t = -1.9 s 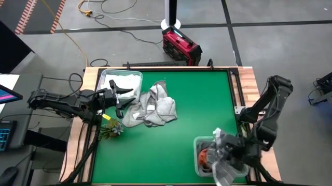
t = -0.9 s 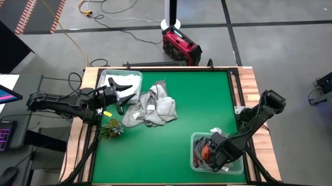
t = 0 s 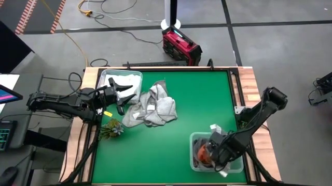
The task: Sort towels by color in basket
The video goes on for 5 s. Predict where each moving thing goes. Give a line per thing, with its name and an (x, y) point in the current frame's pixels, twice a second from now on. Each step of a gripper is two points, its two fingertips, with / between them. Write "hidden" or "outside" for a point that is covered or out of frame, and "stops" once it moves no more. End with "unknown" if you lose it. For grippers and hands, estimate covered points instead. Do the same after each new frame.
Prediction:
robot's right gripper: (218, 152)/(223, 145) (222, 151)/(228, 144) (222, 135)/(227, 128) (214, 129)/(221, 122) (211, 139)/(216, 133) (215, 136)/(215, 136) (206, 148)/(206, 147) (204, 153)/(205, 152) (207, 153)/(209, 145) (215, 159)/(217, 151) (226, 168)/(229, 159)

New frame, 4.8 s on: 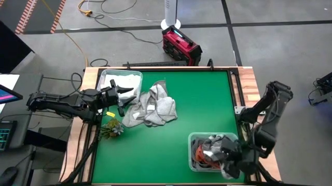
dark gray plaid towel: (220, 154) (219, 152) (217, 151) (211, 150) (206, 149) (205, 149) (211, 148) (215, 150) stops
robot's left gripper: (133, 89)/(136, 96) (133, 89)/(136, 96) (133, 89)/(136, 96) (133, 88)/(136, 96) (133, 89)/(136, 96) (133, 89)/(136, 96) (133, 89)/(136, 96) (133, 89)/(136, 96) (133, 90)/(135, 97) (136, 93)/(138, 100) (152, 101)/(153, 109)
robot's right gripper: (225, 171)/(228, 162) (228, 172)/(232, 163) (221, 166)/(227, 158) (217, 159)/(218, 159) (202, 148)/(203, 147) (205, 152)/(205, 150) (212, 152)/(215, 145) (186, 117)/(190, 109) (165, 121)/(166, 114) (165, 117)/(165, 117) (164, 114)/(164, 114)

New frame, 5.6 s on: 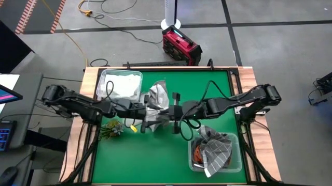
white ribbed towel: (158, 115) (159, 115) (159, 115) (144, 99) (121, 82) (111, 77) (110, 75) (121, 84) (120, 86) stops
robot's left gripper: (163, 110)/(162, 122) (166, 107)/(167, 117) (166, 110)/(166, 110) (142, 81)/(142, 81) (113, 64)/(113, 64) (104, 55)/(104, 55) (101, 56)/(101, 56) (120, 67)/(120, 67) (127, 79)/(127, 79) (127, 88)/(127, 88) (128, 92)/(128, 93)
robot's right gripper: (160, 114)/(160, 114) (164, 111)/(164, 111) (170, 126)/(170, 122) (177, 126)/(178, 116) (181, 119)/(183, 112) (180, 113)/(182, 107) (179, 112)/(181, 106) (178, 113)/(180, 106) (179, 116)/(180, 109) stops

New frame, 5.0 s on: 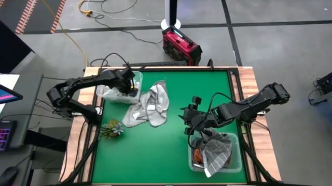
robot's left gripper: (128, 92)/(128, 93) (126, 90)/(130, 93) (124, 85)/(129, 89) (124, 75)/(130, 79) (123, 93)/(129, 96) (128, 76)/(133, 80) (153, 94)/(155, 102) (159, 98)/(159, 106) (159, 95)/(155, 101) (158, 93)/(155, 98) (158, 95)/(158, 95)
robot's right gripper: (179, 116)/(180, 110) (180, 116)/(181, 110) (179, 116)/(181, 110) (179, 116)/(181, 110) (179, 116)/(181, 110) (180, 117)/(181, 110) (194, 110)/(197, 104) (194, 109)/(196, 103) (193, 111)/(195, 105) stops

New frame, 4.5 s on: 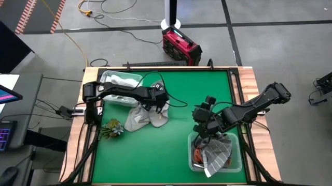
light gray towel: (159, 104) (159, 102) (156, 95) (137, 72) (114, 75) (123, 86) (123, 88) stops
robot's left gripper: (158, 93)/(155, 98) (158, 95)/(158, 95) (157, 77)/(157, 77) (121, 52)/(121, 52) (108, 53)/(108, 53) (122, 71)/(122, 71) (122, 89)/(122, 89) (120, 91)/(120, 91) (121, 90)/(124, 93) (120, 85)/(124, 90) (123, 79)/(128, 83)

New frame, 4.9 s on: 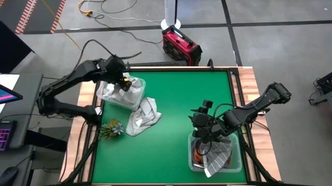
robot's left gripper: (123, 78)/(128, 82) (116, 80)/(121, 85) (115, 77)/(120, 83) (126, 86)/(130, 91) (126, 89)/(130, 93) (125, 81)/(131, 84) (124, 87)/(129, 91) (116, 82)/(121, 84) (114, 79)/(119, 82) (124, 69)/(128, 73) (144, 106)/(144, 112)

